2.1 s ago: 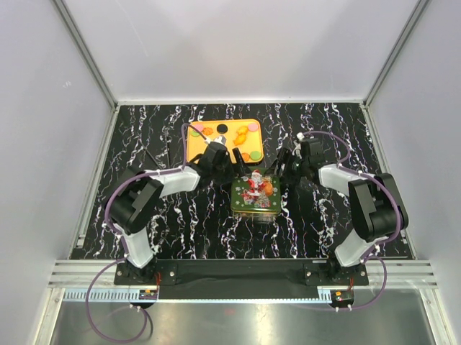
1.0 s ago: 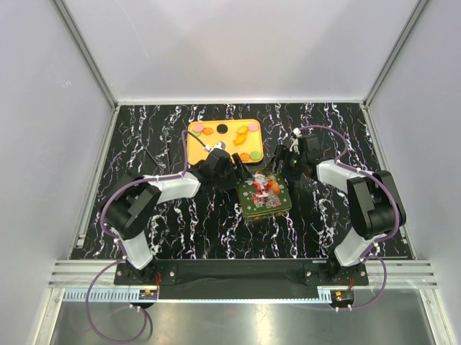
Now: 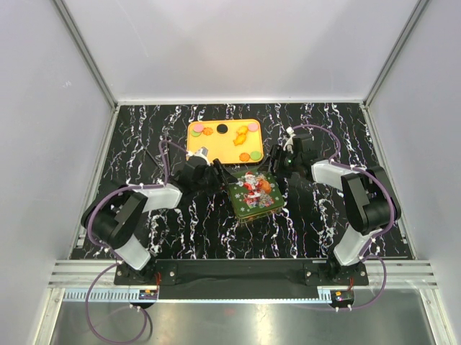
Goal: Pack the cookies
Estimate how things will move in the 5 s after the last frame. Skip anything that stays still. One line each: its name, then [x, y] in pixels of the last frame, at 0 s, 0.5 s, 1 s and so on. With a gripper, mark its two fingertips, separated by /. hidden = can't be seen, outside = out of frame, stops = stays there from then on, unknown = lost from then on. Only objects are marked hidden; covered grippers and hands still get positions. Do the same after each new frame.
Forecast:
green Santa cookie tin: [255, 195] [252, 194] [254, 190] [261, 186] [266, 184] [268, 189] [266, 202] [266, 201] [268, 197] [267, 198] [264, 202]
robot's left gripper: [226, 186]/[236, 180] [223, 185]/[232, 178] [226, 178]/[228, 175] [233, 175]/[236, 172] [238, 175]/[241, 172] [240, 179]/[244, 176] [228, 196]/[243, 192] [225, 196]/[242, 190] [238, 189]/[246, 183] [239, 189]/[246, 183] [230, 196]/[247, 190]
robot's right gripper: [259, 171]/[270, 174] [259, 170]/[268, 173] [260, 168]/[270, 171] [263, 163]/[276, 166] [262, 159]/[279, 161] [262, 163]/[281, 164] [260, 175]/[280, 176] [264, 181]/[281, 184] [266, 178]/[283, 182] [265, 174]/[282, 177] [266, 182]/[282, 186]

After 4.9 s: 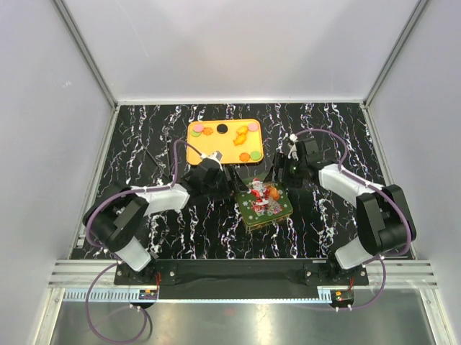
robot's left gripper: [232, 194]/[247, 188] [229, 199]/[247, 196] [233, 202]/[250, 200] [234, 204]/[250, 201] [232, 204]/[250, 202] [235, 203]/[251, 200] [237, 207]/[252, 203] [235, 207]/[250, 204] [235, 207]/[251, 204] [237, 207]/[252, 203] [240, 209]/[248, 206]
robot's right gripper: [265, 181]/[281, 185] [273, 189]/[289, 195] [272, 190]/[283, 195] stops

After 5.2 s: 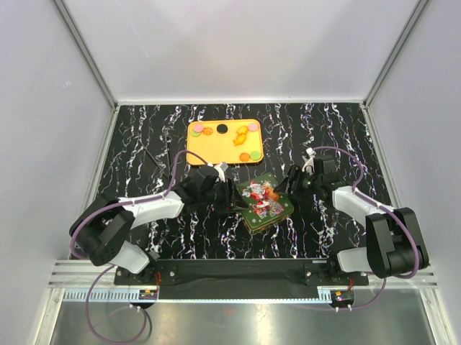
robot's right gripper: [274, 191]/[284, 194] [275, 193]/[286, 197] [273, 193]/[287, 198] [271, 196]/[287, 201] [273, 197]/[290, 202] [274, 196]/[290, 201] [274, 196]/[290, 201] [272, 197]/[289, 201] [271, 198]/[287, 201] stops

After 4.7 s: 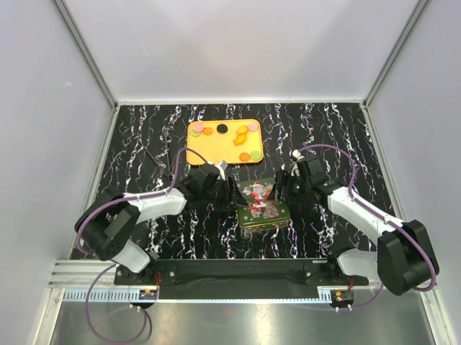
green Santa cookie tin: [262, 206] [262, 206] [263, 206] [262, 205] [260, 203] [257, 201] [259, 202] [261, 203] [259, 201] [255, 199] [254, 198]
robot's left gripper: [237, 207]/[247, 204] [237, 208]/[248, 204] [235, 209]/[248, 207] [236, 210]/[249, 208] [235, 211]/[248, 208] [234, 208]/[248, 205] [233, 206]/[248, 203] [236, 209]/[251, 207] [231, 206]/[247, 203] [231, 204]/[247, 202] [218, 186]/[237, 184]
robot's right gripper: [268, 199]/[286, 201] [269, 200]/[288, 203] [277, 198]/[298, 204] [274, 209]/[293, 219] [272, 211]/[286, 221] [271, 207]/[283, 216] [271, 204]/[284, 212] [276, 204]/[291, 211] [280, 205]/[280, 206] [278, 204]/[283, 206] [268, 169]/[290, 175]

